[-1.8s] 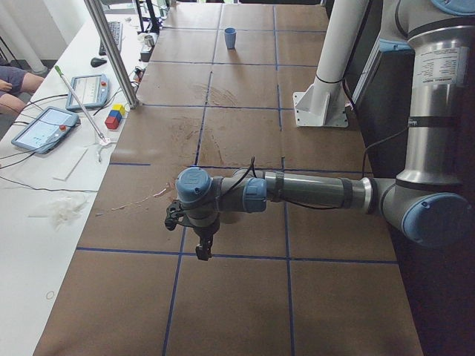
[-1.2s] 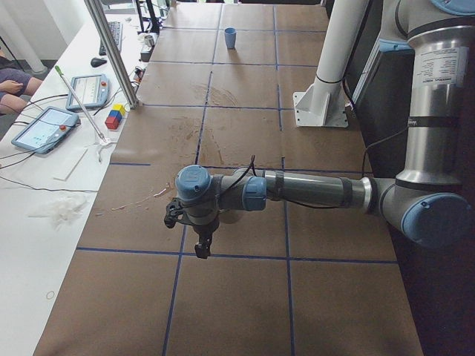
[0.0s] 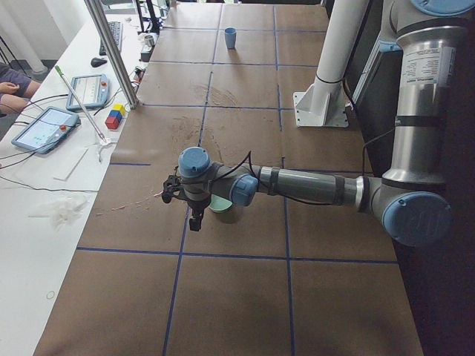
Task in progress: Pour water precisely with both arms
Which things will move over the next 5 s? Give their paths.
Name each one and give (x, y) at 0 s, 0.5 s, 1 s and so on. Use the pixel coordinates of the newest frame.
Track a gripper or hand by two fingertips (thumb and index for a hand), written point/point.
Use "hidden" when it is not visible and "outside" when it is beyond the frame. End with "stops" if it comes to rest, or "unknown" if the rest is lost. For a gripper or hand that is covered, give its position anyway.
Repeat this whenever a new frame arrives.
light green bowl: (220, 202) (219, 202) (219, 202) (218, 202) (212, 184) (205, 164) (208, 139) (216, 109) (225, 103) (230, 103) (230, 103)
hand on the left: (17, 85)/(18, 90) (22, 84)/(24, 89) (26, 82)/(30, 87) (31, 80)/(36, 85) (39, 77)/(44, 81) (47, 74)/(52, 77) (61, 63)/(66, 65) (78, 47)/(84, 48) stops
hand on the right: outside outside outside (72, 25)/(81, 24) (91, 22)/(100, 20) (111, 19)/(120, 15) (104, 27)/(112, 25) (81, 42)/(87, 43) stops
robot's left gripper: (198, 228)/(205, 205) (212, 220)/(214, 199) (217, 218)/(218, 198) (219, 212)/(220, 204) (218, 202)/(218, 202) (209, 179)/(209, 179) (208, 142)/(208, 141) (220, 116)/(220, 116) (230, 109)/(230, 109) (231, 110)/(231, 109) (231, 115)/(230, 106)

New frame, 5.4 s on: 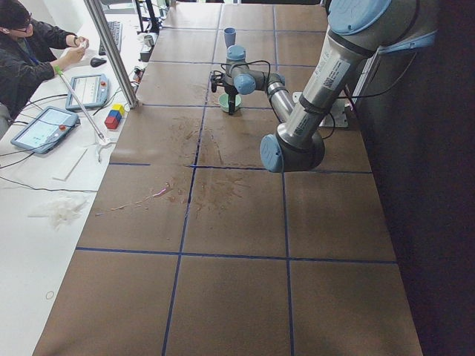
robot's right gripper: outside outside (236, 2)/outside (240, 16)/(239, 9) (241, 23)/(241, 15) (241, 33)/(242, 24) (241, 39)/(243, 29) (237, 42)/(239, 34) (235, 46)/(237, 38) (233, 44)/(236, 35) (230, 42)/(233, 33)

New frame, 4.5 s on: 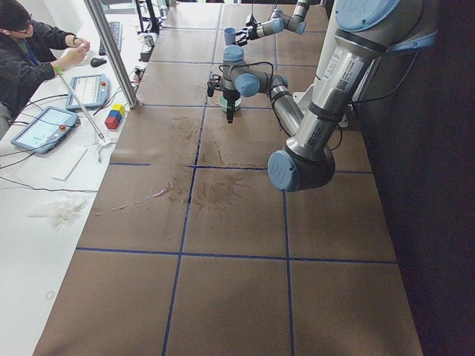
blue cup: (230, 38) (230, 38) (230, 37) (230, 37) (229, 36) (228, 36) (226, 35) (225, 33) (222, 37) (220, 45) (218, 53)
robot's right gripper: (233, 44)/(236, 35) (230, 42)/(233, 33) (229, 41)/(232, 33) (228, 41)/(232, 32) (225, 42)/(229, 33) (223, 42)/(227, 34) (222, 40)/(226, 33) (221, 39)/(224, 32) (218, 43)/(218, 33) (215, 52)/(213, 41) (216, 64)/(214, 52)

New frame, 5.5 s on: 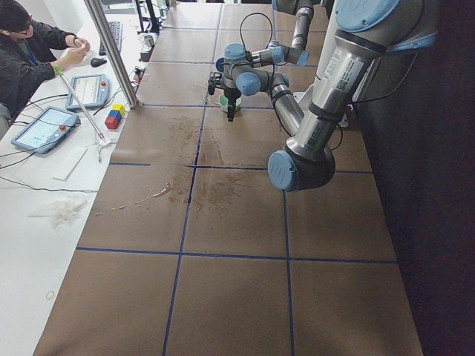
blue cup: (223, 65) (224, 69) (224, 71) (225, 72) (225, 73) (225, 73) (225, 73) (225, 71) (224, 66) (223, 61) (222, 54)
hand on the right: (83, 44)/(89, 46) (83, 44)/(90, 46) (83, 44)/(90, 46) (84, 43)/(91, 46) (85, 43)/(91, 46) (85, 43)/(92, 46) (85, 43)/(92, 45) (79, 41)/(85, 42) (55, 32)/(58, 31) (32, 23)/(31, 19) (24, 20)/(21, 15)

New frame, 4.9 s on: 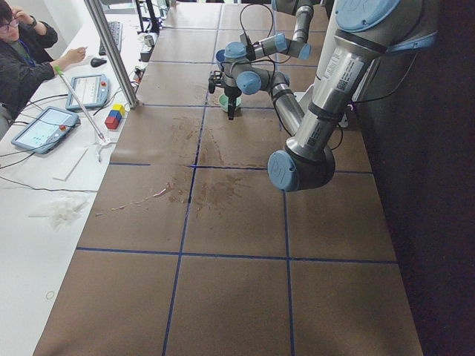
blue cup: (223, 57) (222, 45) (221, 34) (224, 33) (227, 34) stops
hand on the left: (81, 49)/(87, 47) (81, 49)/(86, 49) (81, 49)/(86, 50) (82, 49)/(87, 49) (75, 43)/(81, 42) (51, 25)/(55, 22) (28, 18)/(30, 14) (5, 17)/(4, 12) (44, 25)/(46, 24) (76, 33)/(81, 34) (81, 37)/(88, 38)
hand on the right: (15, 17)/(11, 11) (49, 29)/(49, 24) (83, 41)/(88, 38) (83, 44)/(89, 42) stops
robot's right gripper: (221, 70)/(219, 58) (218, 57)/(217, 47) (219, 43)/(219, 33) (223, 37)/(223, 30) (225, 41)/(225, 34) (226, 41)/(226, 35) (225, 41)/(226, 35) (226, 41)/(226, 33) (225, 40)/(226, 32) (225, 37)/(226, 29) (227, 36)/(227, 28)

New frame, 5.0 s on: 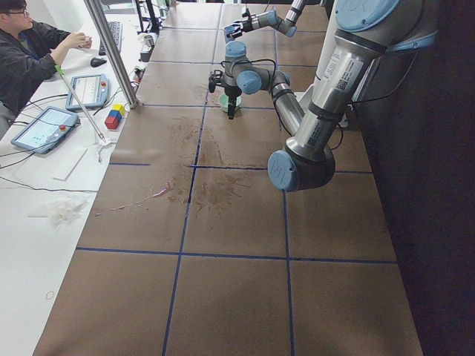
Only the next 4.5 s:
hand on the left: (82, 37)/(88, 39) (84, 39)/(90, 40) (86, 41)/(92, 42) (87, 43)/(93, 44) (84, 46)/(90, 48) (83, 47)/(89, 49) (83, 47)/(89, 48) (83, 47)/(89, 47) (86, 46)/(92, 47) (88, 46)/(95, 47)
hand on the right: (85, 44)/(91, 42) (85, 42)/(92, 41) (86, 41)/(92, 39) (73, 35)/(78, 32) (32, 20)/(29, 15) (24, 16)/(20, 10) (37, 20)/(33, 13) (50, 23)/(47, 16) (71, 35)/(73, 33) (86, 44)/(93, 45)
robot's right gripper: (227, 36)/(227, 28) (228, 37)/(228, 29) (230, 38)/(231, 30) (233, 39)/(233, 31) (237, 36)/(236, 29) (240, 30)/(239, 24) (244, 27)/(243, 21) (241, 22)/(240, 16) (234, 15)/(232, 10) (236, 10)/(235, 5)

